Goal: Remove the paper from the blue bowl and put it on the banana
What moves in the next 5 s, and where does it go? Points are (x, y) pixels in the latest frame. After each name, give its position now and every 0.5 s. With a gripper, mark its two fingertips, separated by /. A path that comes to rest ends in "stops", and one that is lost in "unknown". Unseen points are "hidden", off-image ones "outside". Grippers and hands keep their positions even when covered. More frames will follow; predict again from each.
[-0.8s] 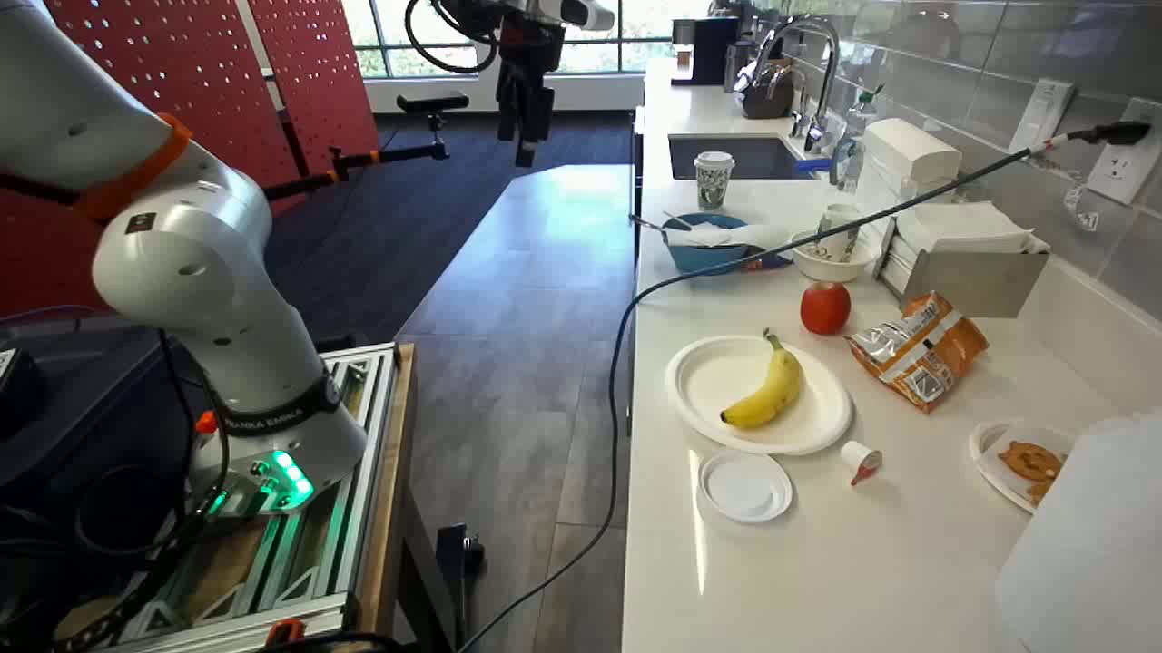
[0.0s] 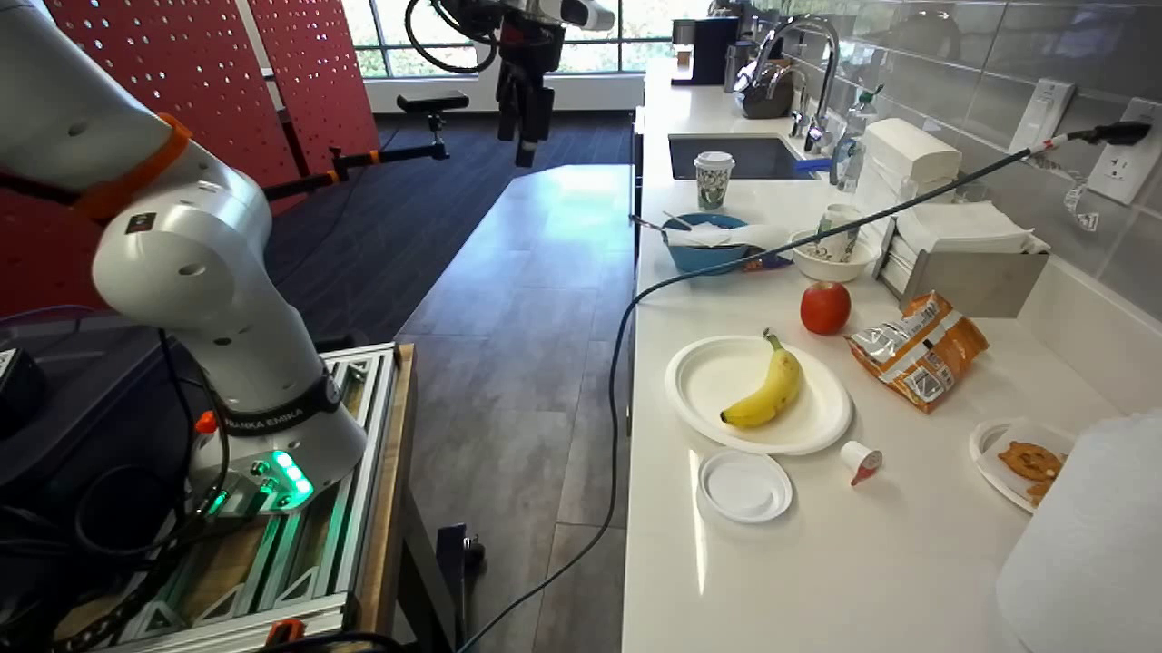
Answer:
gripper: (524, 167)/(506, 143) (526, 167)/(509, 143) (579, 173)/(565, 149) (642, 183)/(634, 155) (699, 210)/(698, 179) (708, 243)/(712, 212) (708, 246)/(713, 214) (704, 246)/(709, 215) (702, 248)/(705, 223) (700, 254)/(702, 233) (704, 237)/(704, 237)

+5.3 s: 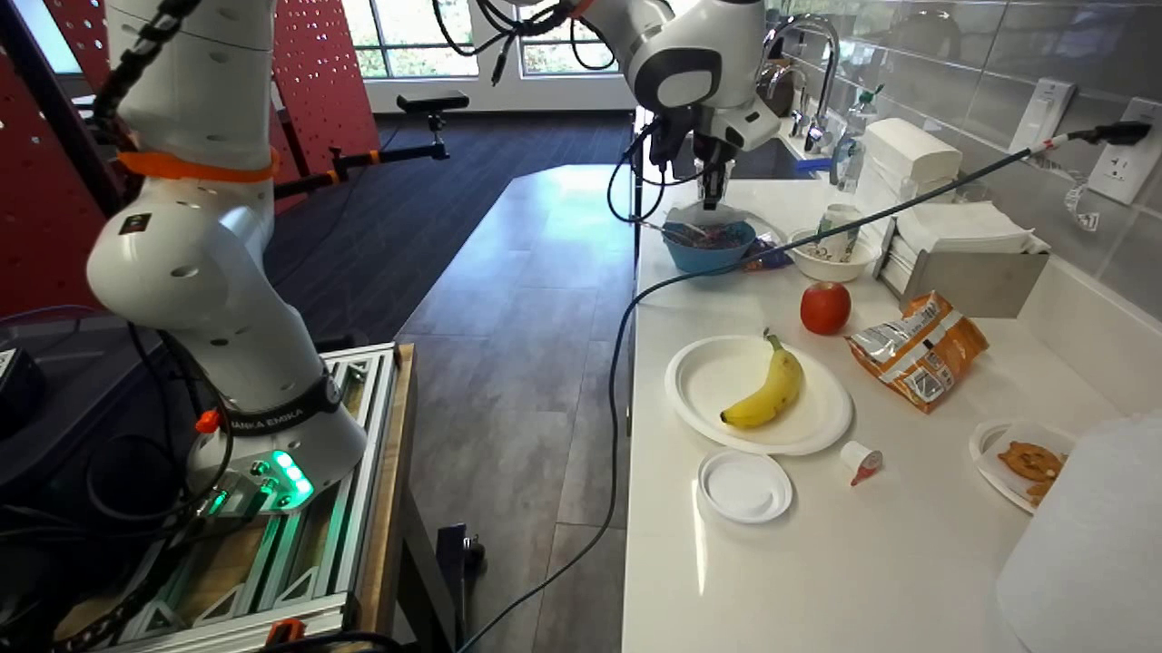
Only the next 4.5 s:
white paper napkin: (726, 216) (789, 192) (808, 232) (815, 259) (811, 298) (810, 347) (804, 386) (788, 383) stops
gripper: (709, 209)/(709, 208) (760, 172)/(760, 172) (771, 249)/(771, 249) (761, 265)/(762, 264) (768, 260)/(769, 259) (764, 317)/(765, 317) (740, 363)/(741, 362) (707, 373)/(710, 371) (713, 321)/(745, 300) (658, 244)/(703, 222)

